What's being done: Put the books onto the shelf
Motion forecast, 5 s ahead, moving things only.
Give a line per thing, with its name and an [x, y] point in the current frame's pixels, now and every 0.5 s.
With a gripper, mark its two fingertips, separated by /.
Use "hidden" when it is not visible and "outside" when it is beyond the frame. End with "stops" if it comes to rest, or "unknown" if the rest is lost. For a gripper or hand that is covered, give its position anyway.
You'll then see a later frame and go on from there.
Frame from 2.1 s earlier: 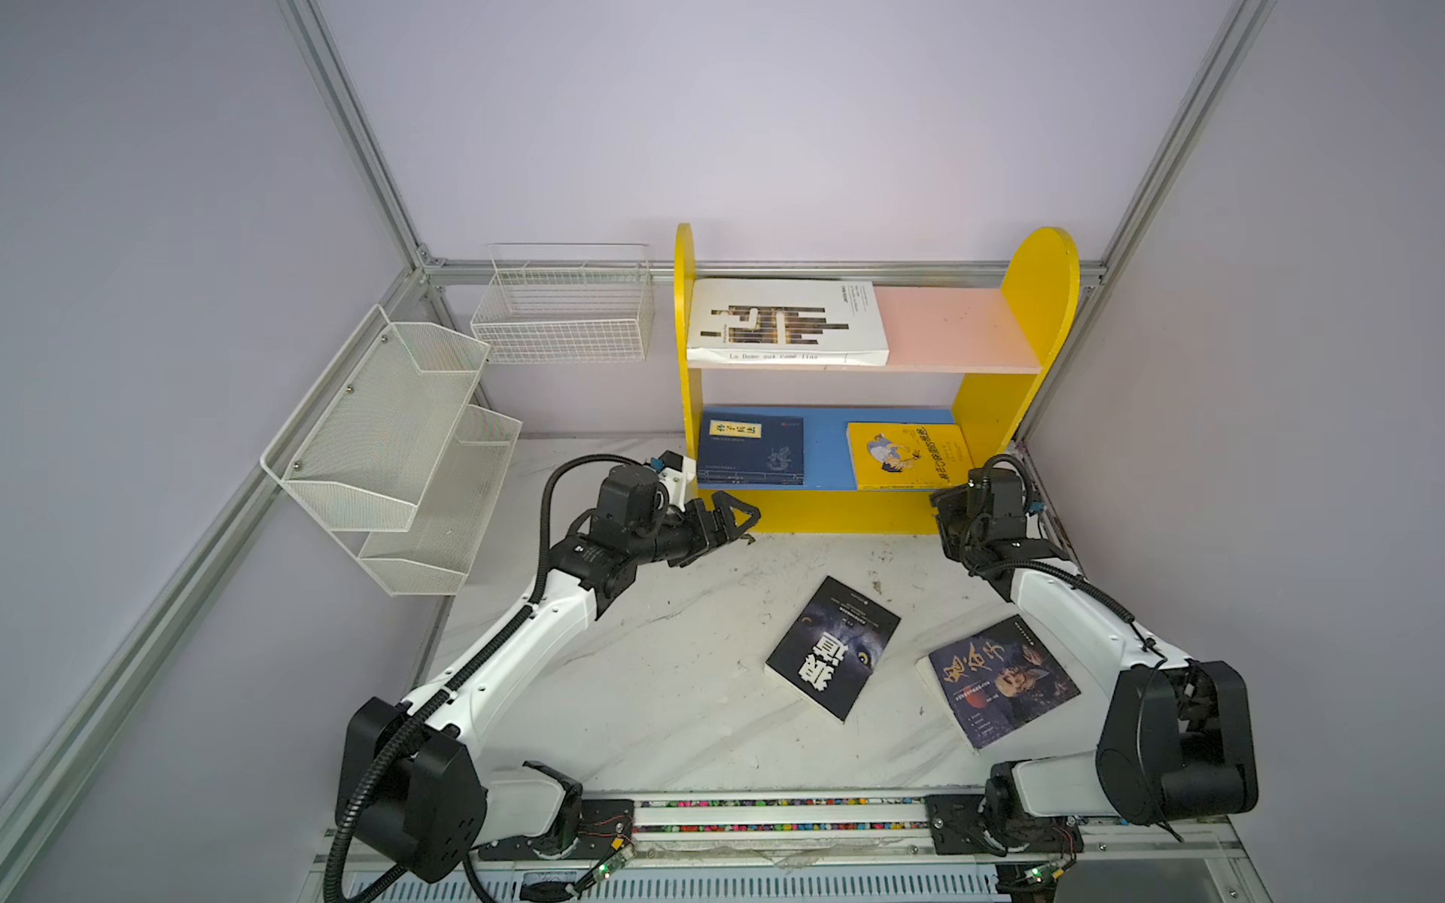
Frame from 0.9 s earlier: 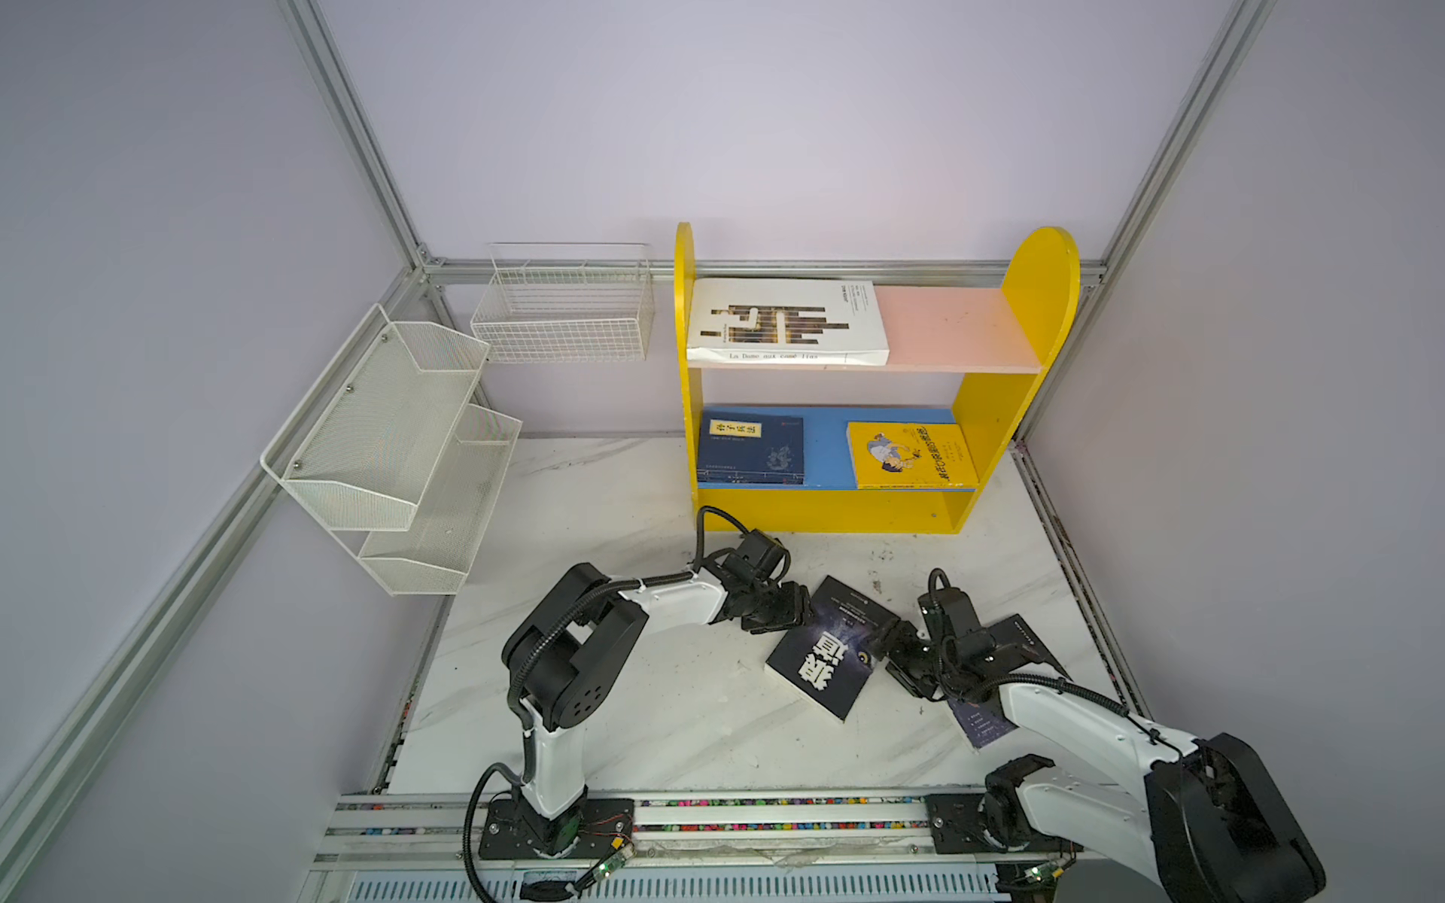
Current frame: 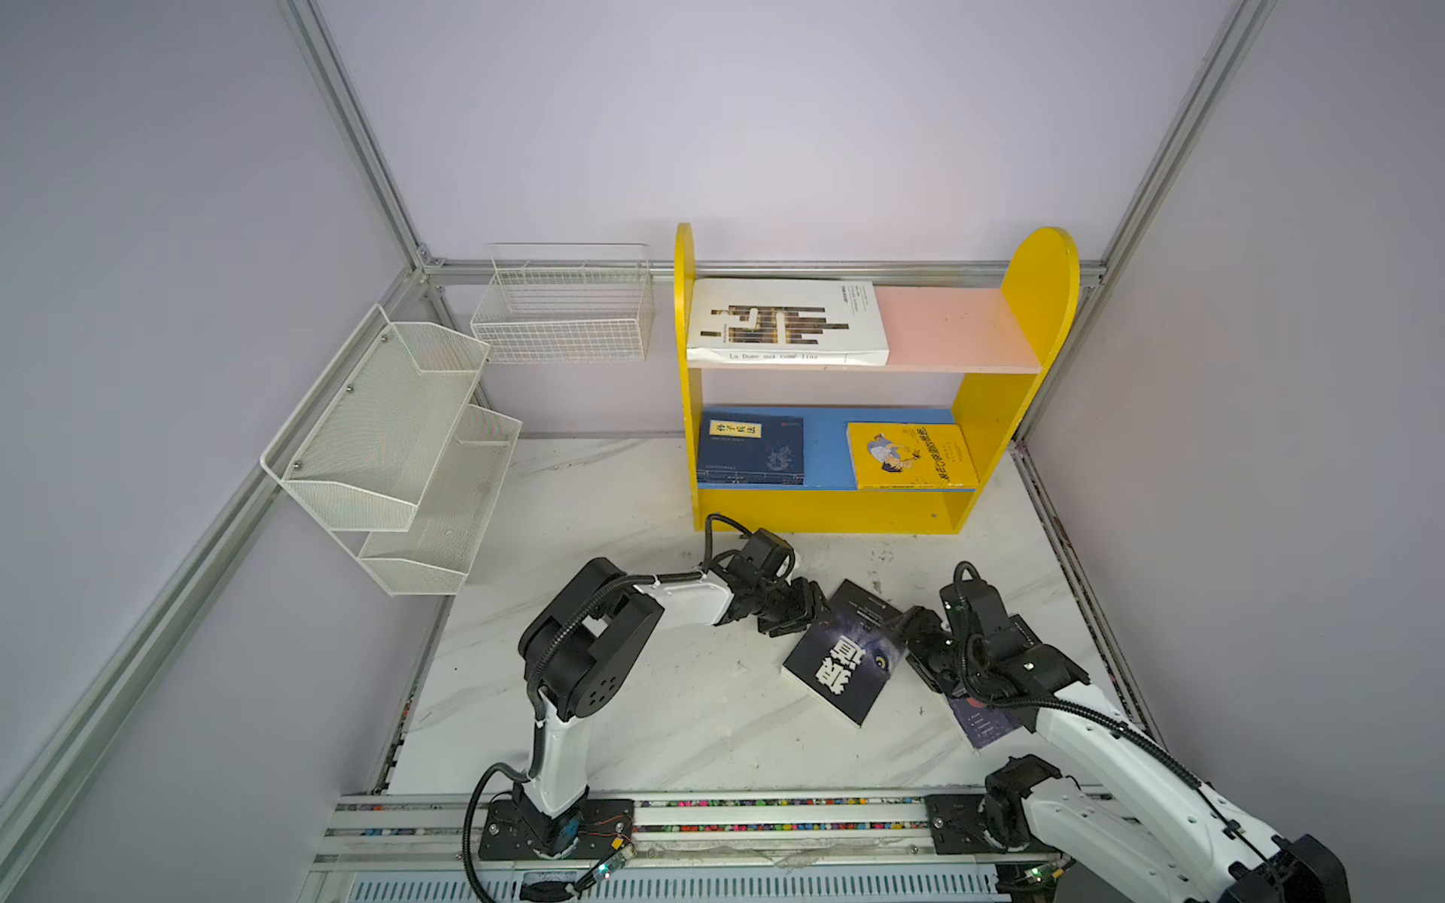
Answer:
black book with white characters: [851, 652] [850, 650] [846, 634] [856, 617] [860, 619] [837, 530] [824, 518] [820, 524] [812, 526] [821, 525] [836, 517]
robot's left gripper: [807, 626]/[835, 615] [804, 628]/[832, 618] [812, 625]/[838, 613] [823, 629]/[846, 615] [804, 615]/[837, 594] [790, 567]/[818, 542] [811, 540]/[820, 525] [806, 544]/[812, 537] [802, 544]/[808, 539] [813, 540]/[817, 534] [805, 537]/[820, 518]
robot's right gripper: [882, 627]/[907, 657] [876, 661]/[901, 691] [864, 619]/[878, 646] [867, 612]/[874, 627] [878, 618]/[881, 625] [858, 526]/[858, 533] [849, 518]/[850, 525] [847, 522]/[851, 540] [853, 522]/[858, 543] stops

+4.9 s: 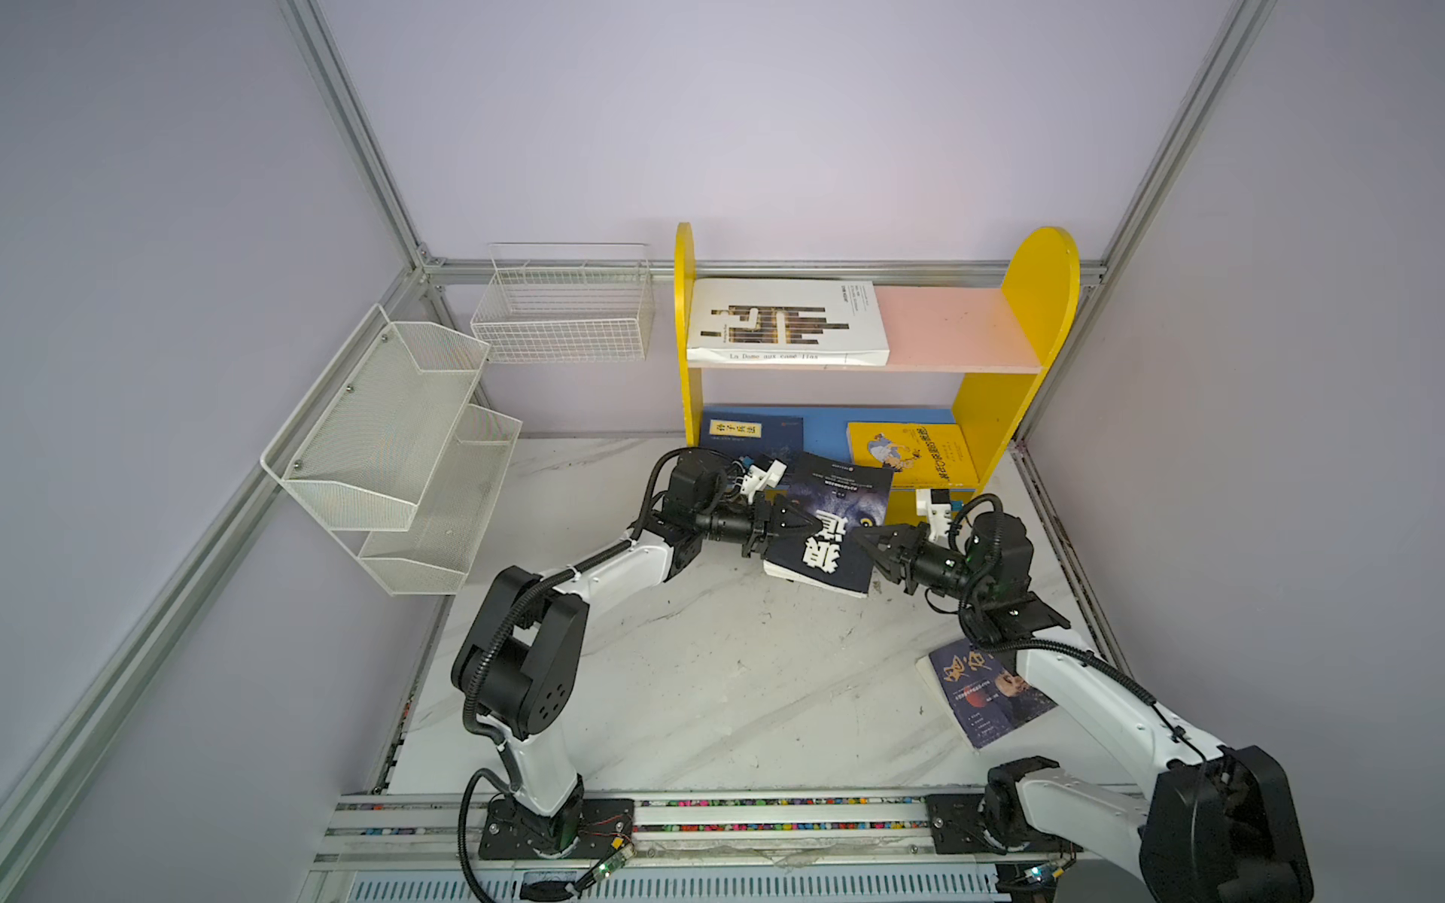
black book with white characters: [829, 524] [868, 488] [892, 423] [914, 428] [913, 455] stops
robot's left gripper: [812, 540]/[821, 526] [728, 490]/[762, 472] [680, 478]/[721, 462] [675, 481]/[716, 463] [681, 488]/[720, 468] [678, 483]/[716, 465] [672, 490]/[710, 471] stops
robot's right gripper: [852, 534]/[854, 539] [887, 504]/[887, 511] [900, 420]/[899, 427] [923, 434]/[922, 441] [914, 470]/[913, 479] [915, 476]/[914, 485] [917, 466]/[915, 473] [913, 458]/[911, 465] [919, 465]/[918, 472] [920, 464]/[915, 480] [911, 466]/[909, 492]

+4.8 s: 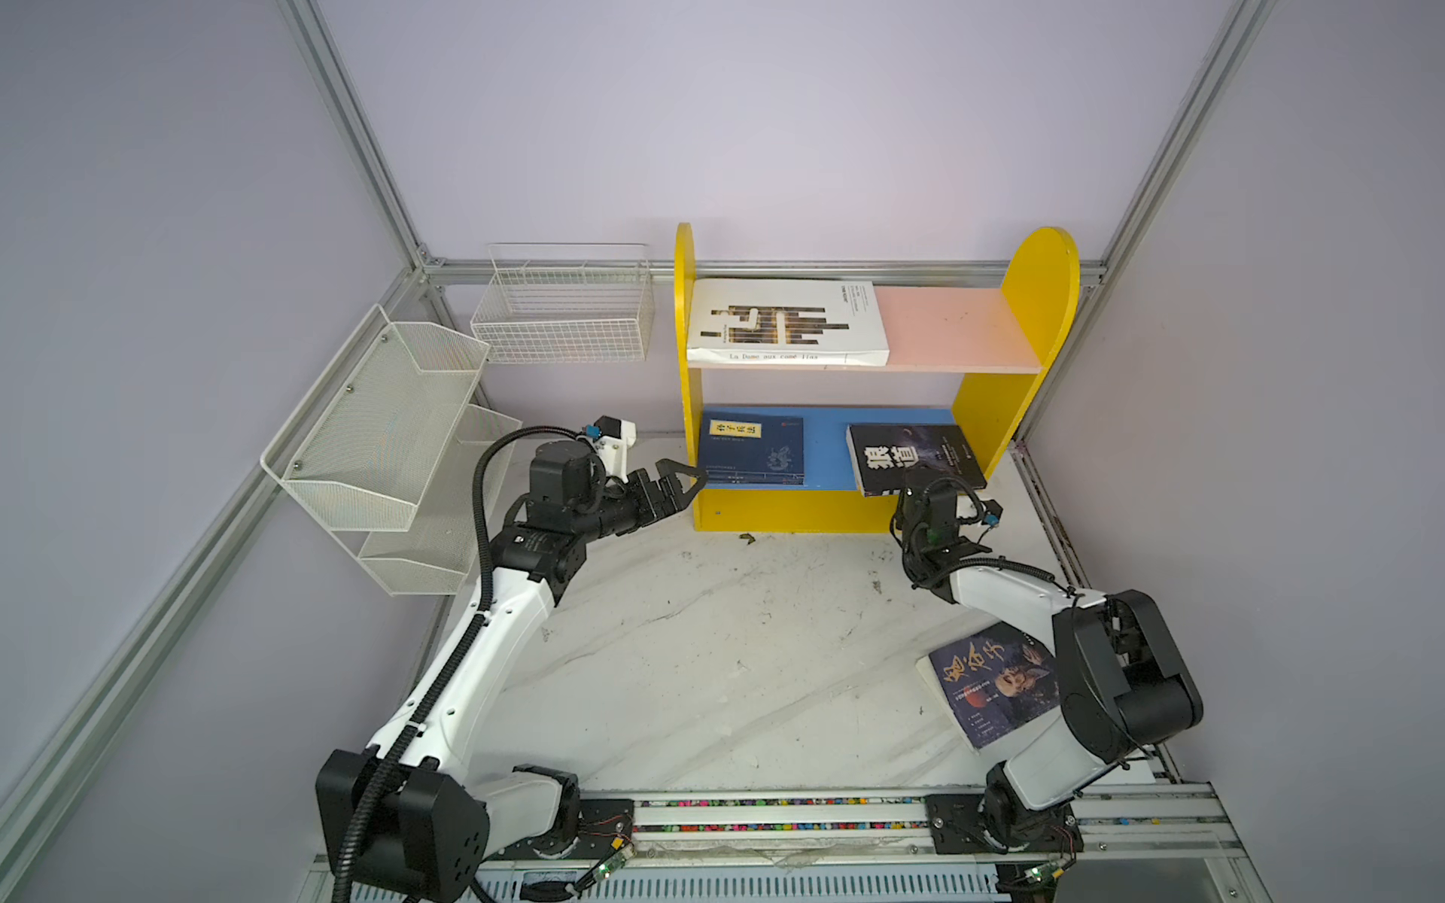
purple book with gold lettering: [1002, 680] [1002, 680] [1002, 680] [1002, 680] [1002, 680] [1002, 680] [1002, 680] [1002, 680] [998, 677] [969, 657] [847, 593]
robot's left gripper: [669, 494]/[706, 475] [668, 497]/[705, 479] [667, 501]/[703, 482] [667, 496]/[701, 478] [669, 499]/[703, 479] [752, 560]/[796, 558] [842, 647]/[890, 662] [914, 657]/[953, 666] [944, 667]/[957, 669] [918, 641]/[920, 641] [787, 573]/[827, 581]
robot's right gripper: [924, 461]/[918, 486] [909, 469]/[911, 496] [903, 465]/[906, 489] [914, 467]/[917, 491] [940, 488]/[945, 515] [974, 564]/[988, 594] [985, 574]/[1006, 614] [980, 555]/[1014, 604] [981, 556]/[1018, 603] [982, 556]/[1018, 604] [942, 579]/[978, 619]

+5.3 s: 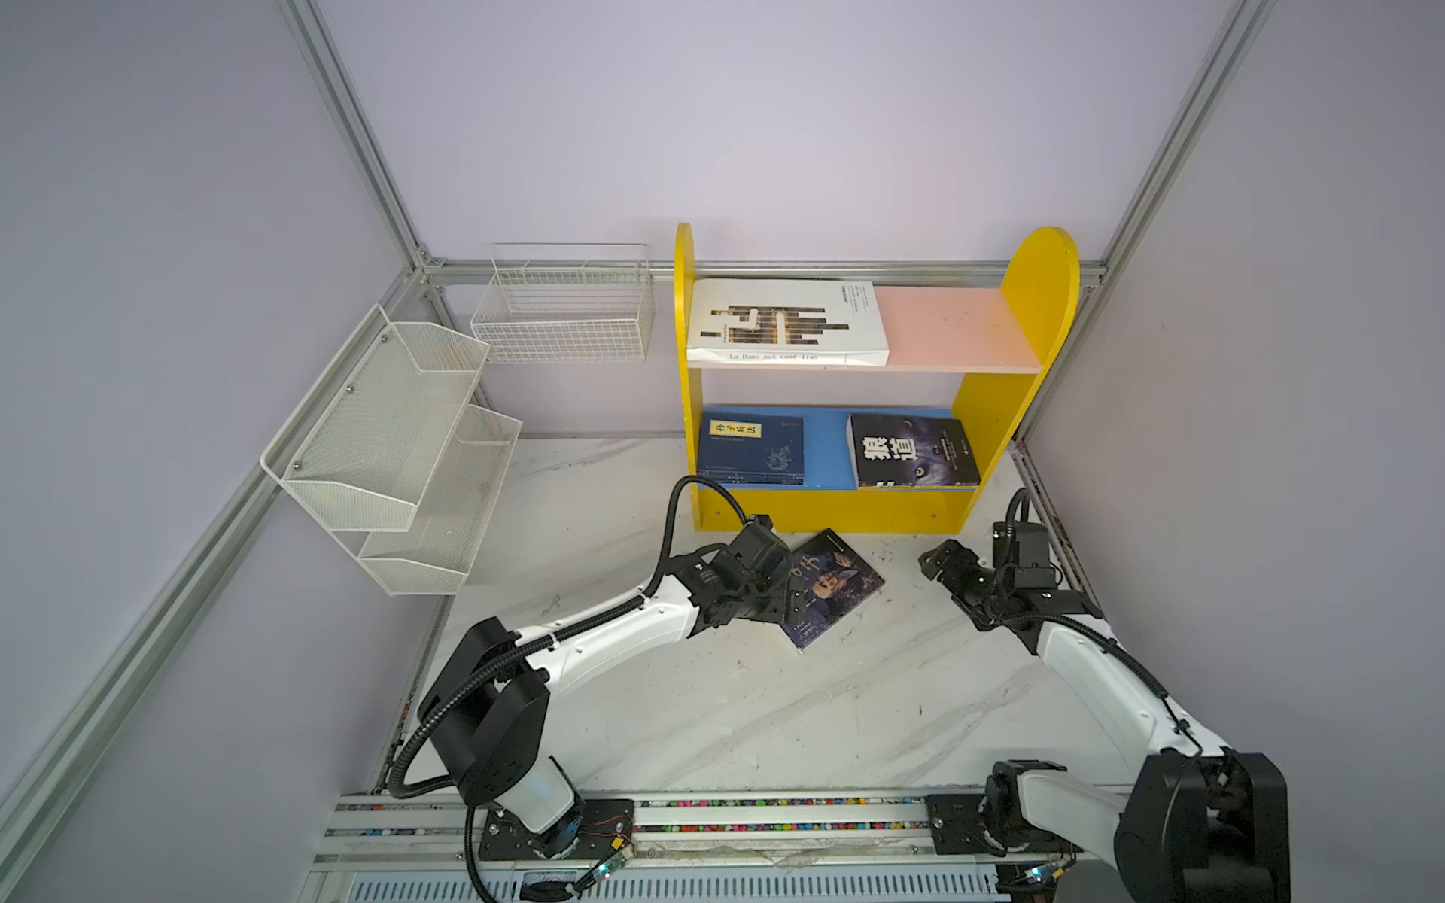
robot's left gripper: [748, 595]/[801, 600] [728, 629]/[777, 607] [750, 624]/[795, 600] [744, 607]/[785, 583] [743, 608]/[785, 585] [744, 611]/[786, 588] [741, 600]/[782, 577] [740, 603]/[774, 585] [763, 565]/[780, 553] [753, 583]/[773, 571] [752, 587]/[756, 585]
robot's right gripper: [922, 557]/[956, 590] [846, 545]/[881, 560] [843, 563]/[877, 578] [838, 585]/[875, 600] [840, 566]/[884, 581] [831, 564]/[870, 573] [824, 614]/[862, 624] [820, 613]/[857, 627] [813, 604]/[848, 616] stops

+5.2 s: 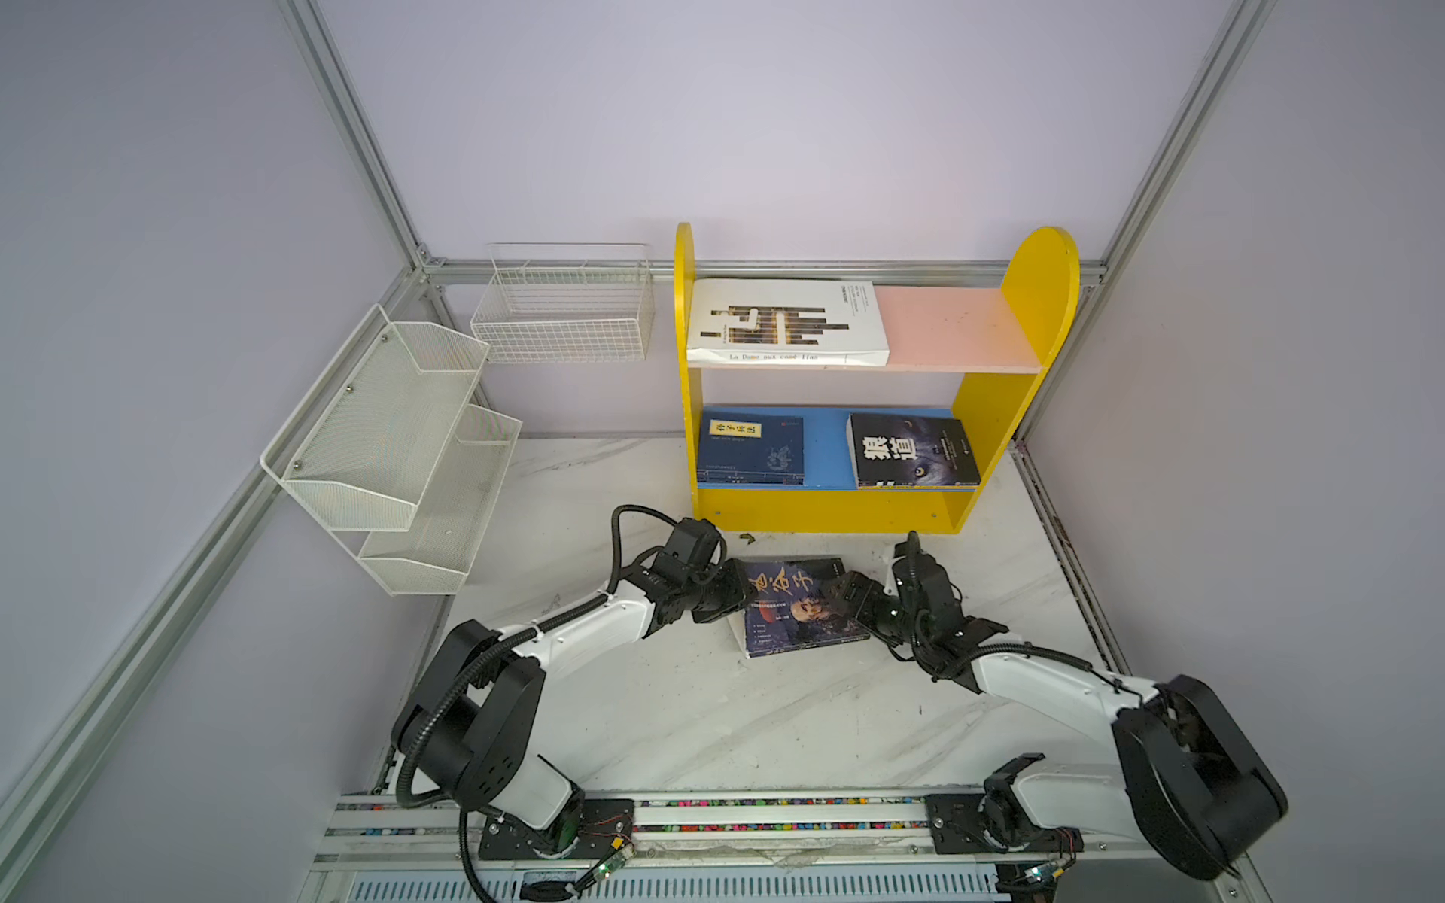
purple book with gold lettering: [802, 605] [795, 587] [797, 549] [802, 546] [809, 544] [811, 553] [831, 531] [846, 480] [896, 438] [920, 435] [922, 439]
robot's left gripper: [754, 595]/[757, 593] [755, 573]/[758, 571] [758, 539]/[761, 536] [770, 538]/[773, 535] [771, 538]/[773, 535] [770, 549]/[773, 545] [718, 561]/[753, 522] [677, 541]/[715, 506] [673, 527]/[707, 490] [671, 515]/[701, 479] [670, 511]/[697, 475]
robot's right gripper: [823, 588]/[858, 611] [863, 576]/[881, 610] [868, 594]/[874, 632] [803, 583]/[812, 623] [809, 553]/[805, 578] [818, 560]/[816, 571] [835, 537]/[834, 547] [839, 485]/[841, 496] [886, 442]/[888, 451] [920, 439]/[921, 448] [914, 450]/[916, 460]

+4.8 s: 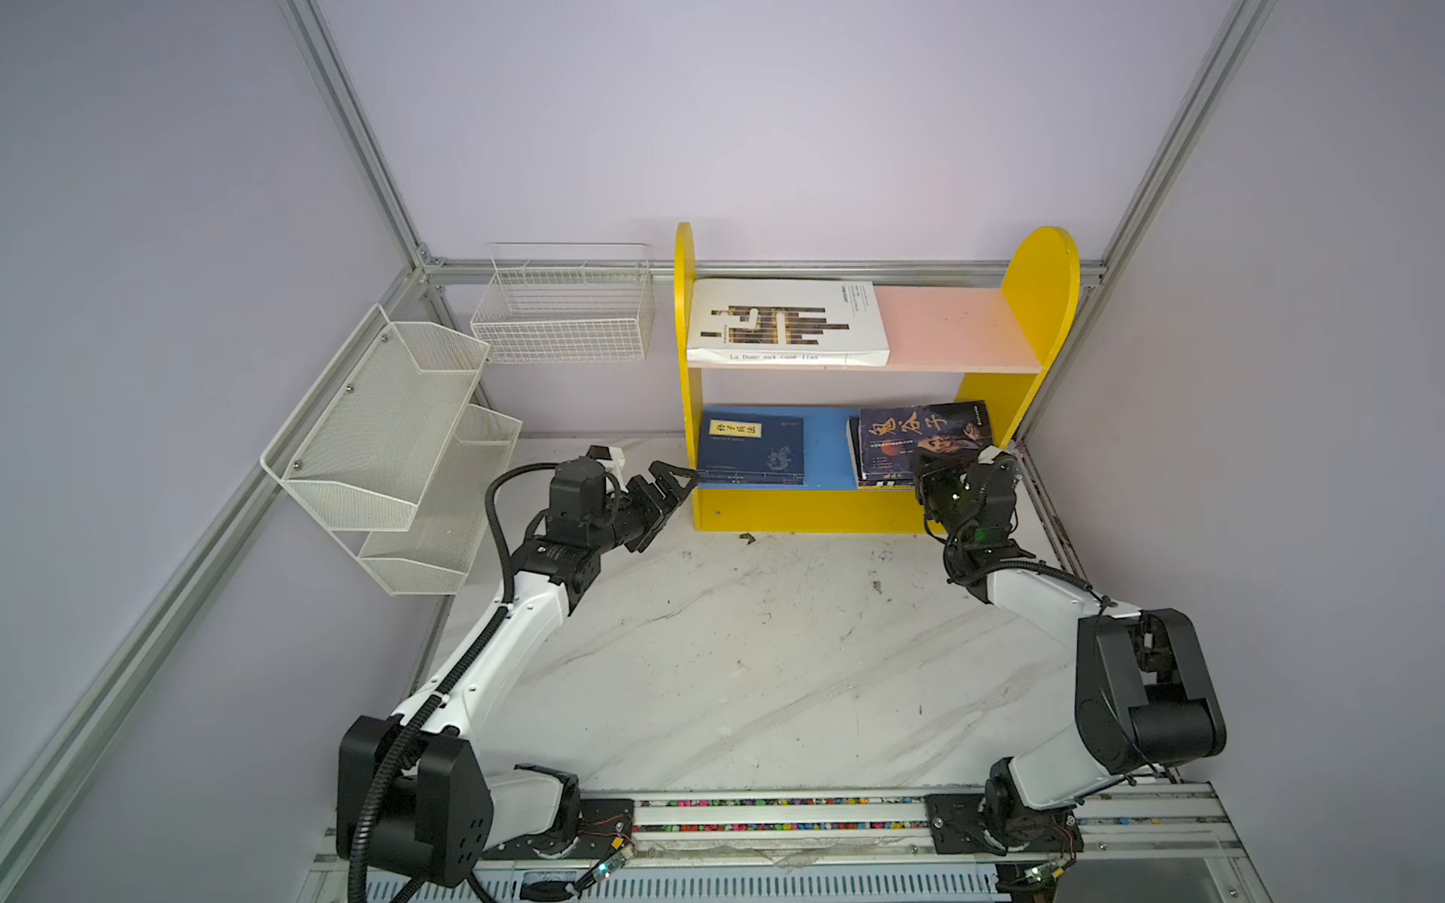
robot's right gripper: [918, 448]/[919, 458] [914, 441]/[916, 458] [922, 437]/[928, 471] [924, 452]/[930, 475] [924, 455]/[926, 464] [925, 459]/[925, 468] [929, 443]/[930, 469] [932, 441]/[938, 477] [933, 459]/[941, 496] [926, 462]/[934, 494] [926, 458]/[932, 485]

